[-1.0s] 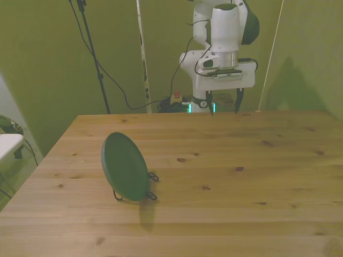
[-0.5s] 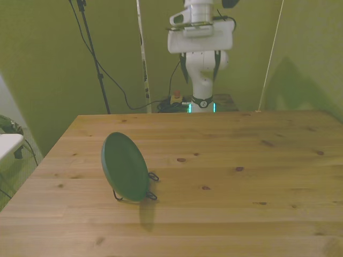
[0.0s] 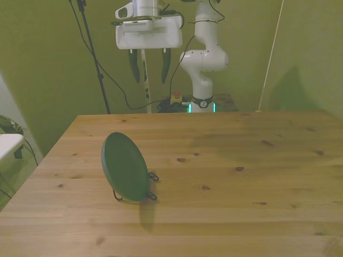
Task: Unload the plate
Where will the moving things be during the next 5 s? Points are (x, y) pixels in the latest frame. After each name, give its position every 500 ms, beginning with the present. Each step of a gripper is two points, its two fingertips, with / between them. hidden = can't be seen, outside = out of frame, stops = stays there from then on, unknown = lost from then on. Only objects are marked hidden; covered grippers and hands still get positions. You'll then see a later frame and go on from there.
green plate: (125, 167) (125, 167) (125, 167) (125, 167) (125, 167) (125, 167) (125, 167) (125, 167) (126, 167) (137, 155) (175, 146)
black wire plate stand: (133, 178) (133, 178) (133, 178) (133, 178) (133, 178) (133, 178) (133, 178) (133, 178) (133, 178) (143, 177) (143, 177)
gripper: (141, 80)/(164, 80) (127, 86)/(151, 88) (105, 98)/(131, 104) (84, 109)/(112, 120) (86, 126)/(115, 136) (92, 135)/(122, 143) (98, 134)/(123, 140) (103, 134)/(116, 138) (108, 135)/(110, 136) (109, 130)/(109, 130) (144, 103)/(144, 103)

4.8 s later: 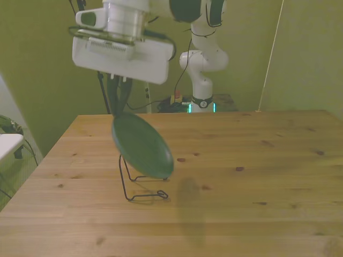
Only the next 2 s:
green plate: (143, 145) (225, 148) (224, 159) (223, 170) (223, 181)
gripper: (117, 114)/(118, 114) (192, 122)/(192, 122) (203, 165)/(203, 165) (190, 172)/(190, 172) (189, 172)/(190, 172)

